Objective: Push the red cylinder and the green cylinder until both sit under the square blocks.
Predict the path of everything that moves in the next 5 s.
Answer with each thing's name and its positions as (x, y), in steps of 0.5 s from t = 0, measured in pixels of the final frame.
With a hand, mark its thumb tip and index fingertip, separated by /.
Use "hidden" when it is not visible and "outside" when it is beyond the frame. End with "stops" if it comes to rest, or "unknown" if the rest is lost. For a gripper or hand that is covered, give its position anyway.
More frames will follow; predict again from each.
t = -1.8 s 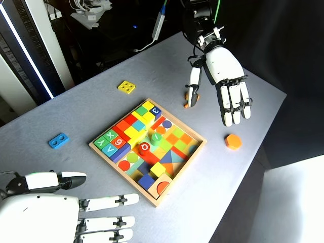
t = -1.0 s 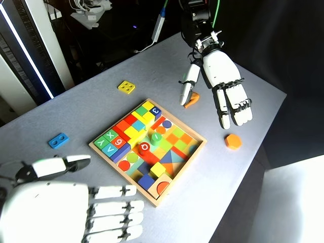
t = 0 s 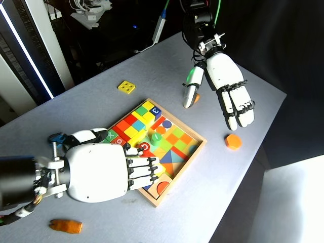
red cylinder: (144, 148) (144, 148) (144, 148) (144, 148) (144, 148) (144, 148) (144, 149) (145, 149) (142, 153) (139, 158) (134, 161)
left robot hand: (108, 133)/(142, 151) (111, 133)/(145, 149) (113, 133)/(147, 148) (114, 132)/(147, 147) (114, 129)/(148, 144) (115, 128)/(148, 141) (115, 129)/(148, 142) (115, 130)/(148, 144) (113, 134)/(146, 148) (110, 138)/(143, 153) (105, 141)/(138, 158)

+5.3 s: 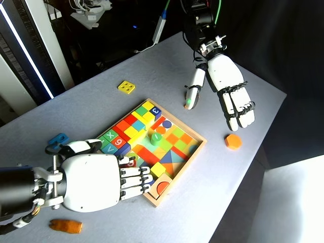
red cylinder: (130, 164) (127, 164) (124, 163) (124, 162) (124, 162) (124, 162) hidden hidden hidden (124, 162) (124, 162)
left robot hand: (101, 144)/(134, 160) (97, 143)/(130, 161) (94, 143)/(126, 161) (92, 143)/(125, 161) (91, 143)/(125, 161) (91, 143)/(124, 161) (95, 136)/(129, 153) (103, 125)/(138, 140) (110, 116)/(146, 129) (118, 114)/(151, 126) (123, 113)/(156, 123)

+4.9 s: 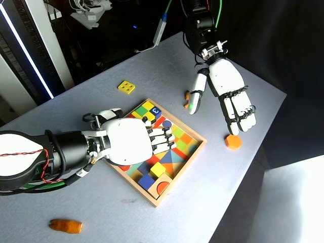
green cylinder: hidden hidden (156, 139) (156, 139) (156, 139) (155, 140) (151, 141) (144, 146) (139, 151) (133, 154) (132, 155)
left robot hand: (122, 112)/(154, 122) (127, 116)/(159, 127) (129, 119)/(160, 130) (130, 121)/(161, 132) (131, 122)/(162, 133) (129, 122)/(161, 134) (126, 124)/(157, 136) (121, 129)/(151, 141) (115, 132)/(146, 146) (109, 135)/(140, 150) (107, 136)/(138, 151)

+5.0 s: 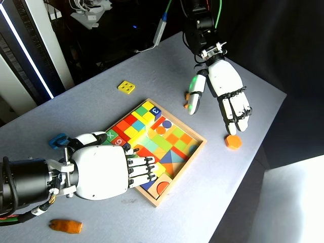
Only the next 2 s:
left robot hand: (107, 136)/(138, 151) (104, 136)/(135, 151) (104, 135)/(135, 150) (109, 128)/(144, 145) (108, 119)/(147, 138)

